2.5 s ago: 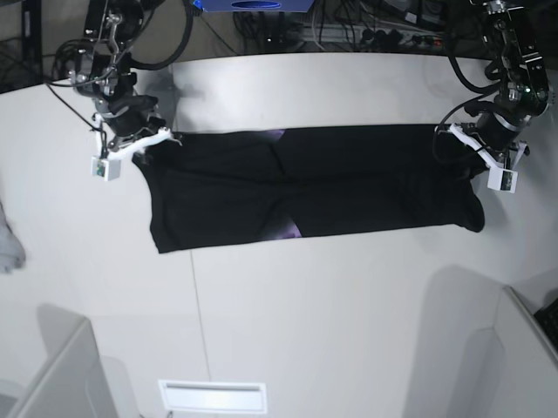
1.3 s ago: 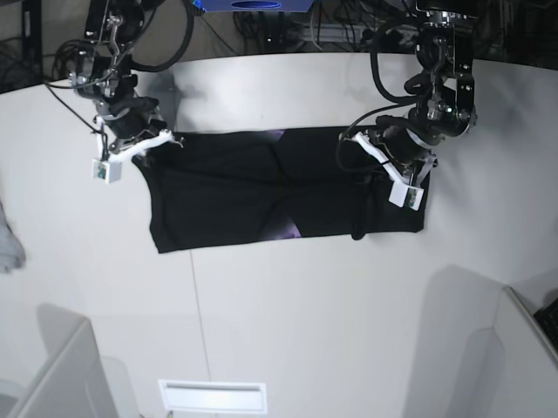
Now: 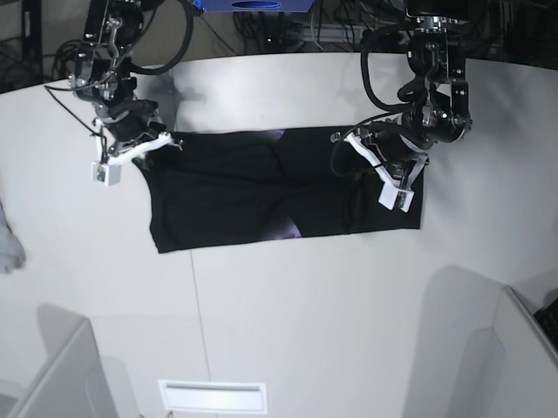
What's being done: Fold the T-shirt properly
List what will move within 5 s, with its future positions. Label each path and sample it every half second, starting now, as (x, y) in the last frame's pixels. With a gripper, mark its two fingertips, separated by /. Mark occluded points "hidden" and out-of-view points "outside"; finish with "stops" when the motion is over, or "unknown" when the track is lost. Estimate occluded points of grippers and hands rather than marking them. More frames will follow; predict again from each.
robot's left gripper: (346, 177)/(342, 176) (346, 180)/(343, 179) (344, 184)/(341, 183) (355, 187)/(329, 180) (332, 196)/(302, 187) (480, 177)/(480, 177) (498, 153)/(498, 153) (497, 151)/(497, 151) (495, 151)/(495, 151) (478, 151)/(478, 151) (437, 167)/(437, 167)
robot's right gripper: (154, 174)/(153, 174) (153, 174)/(153, 174) (154, 173)/(154, 173) (154, 173)/(154, 173) (154, 173)/(153, 173) (174, 221)/(153, 207) (135, 213)/(116, 196) (151, 212)/(129, 200) (177, 207)/(154, 199) (188, 206)/(170, 200) (177, 201)/(175, 200)

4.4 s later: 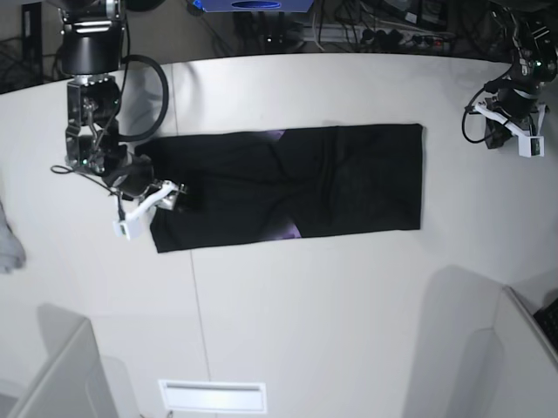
black T-shirt with sun print: (287, 185) (285, 182) (287, 181) (298, 184) (312, 187) (334, 186) (342, 187) (337, 196) (335, 202) stops
robot's left gripper: (487, 149)/(487, 149) (444, 164)/(444, 164) (406, 168)/(406, 168) (399, 167)/(399, 167) (400, 169)/(400, 169) (401, 166)/(401, 166) (401, 160)/(401, 160) (384, 172)/(384, 172) (367, 183)/(367, 183) (395, 191)/(395, 191) (452, 145)/(452, 145)
robot's right gripper: (192, 207)/(169, 200) (179, 200)/(176, 200) (191, 197)/(189, 197) (216, 223)/(213, 222) (266, 225)/(263, 225) (315, 221)/(312, 221) (347, 211)/(344, 211) (361, 223)/(358, 224) (342, 235)/(339, 236) (348, 243)/(345, 243) (348, 243)/(345, 243)

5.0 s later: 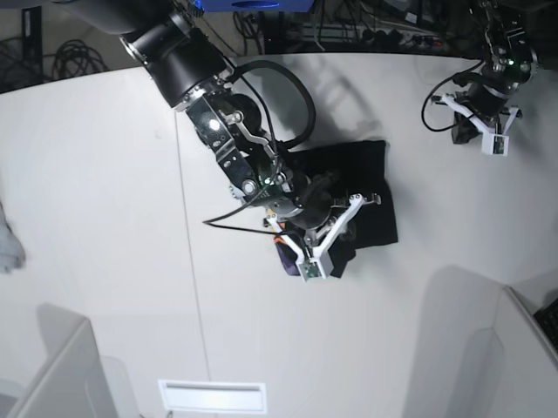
robot's left gripper: (452, 145)/(452, 145) (491, 141)/(491, 141) (490, 140)/(490, 140) (490, 140)/(490, 140) (487, 134)/(486, 134) (486, 134)/(486, 134) (487, 134)/(487, 134) (471, 160)/(471, 160) (462, 193)/(416, 189) (425, 197)/(386, 199) (395, 205)/(358, 210)
robot's right gripper: (348, 243)/(345, 243) (356, 236)/(352, 237) (349, 237)/(346, 237) (349, 238)/(346, 238) (370, 220)/(339, 224) (408, 201)/(377, 211) (446, 189)/(417, 206) (269, 237)/(268, 237) (215, 209)/(215, 208) (213, 195)/(213, 195) (210, 192)/(210, 192)

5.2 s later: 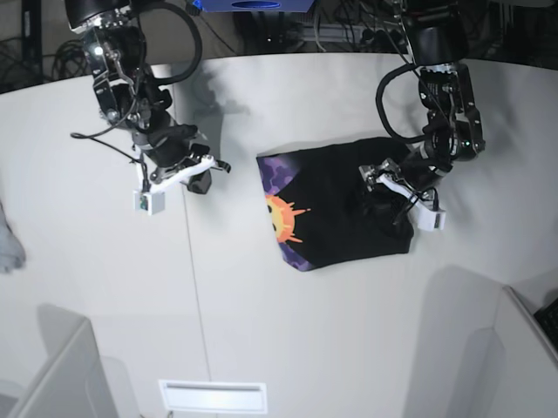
black T-shirt with sun print: (337, 200) (342, 196) (328, 190) (313, 184) (292, 170) (271, 155) (262, 146) (255, 144) (259, 154) stops
robot's left gripper: (386, 205)/(350, 210) (373, 196)/(366, 197) (369, 195)/(363, 193) (345, 198)/(340, 192) (304, 198)/(302, 190) (280, 178)/(280, 170) (263, 174)/(264, 166) (252, 171)/(254, 163) (249, 224)/(251, 185) (243, 310)/(223, 251) (324, 187)/(324, 187)
robot's right gripper: (203, 196)/(203, 196) (173, 182)/(173, 182) (161, 158)/(161, 157) (127, 137)/(126, 137) (101, 114)/(100, 114) (109, 102)/(108, 102) (109, 103)/(109, 103) (109, 104)/(109, 104) (109, 113)/(109, 113) (122, 121)/(122, 120) (117, 127)/(117, 127)

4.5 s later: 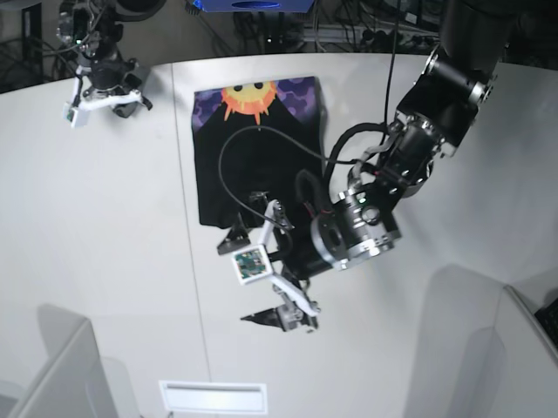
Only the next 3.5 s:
robot's left gripper: (243, 310)/(223, 251) (324, 187)/(324, 187) (344, 66)/(343, 66) outside outside outside (345, 6)/(344, 6) (344, 10)/(343, 10)
robot's right gripper: (122, 121)/(122, 120) (117, 127)/(117, 127) (115, 75)/(115, 75) (151, 1)/(151, 1) outside outside outside (162, 5)/(162, 5)

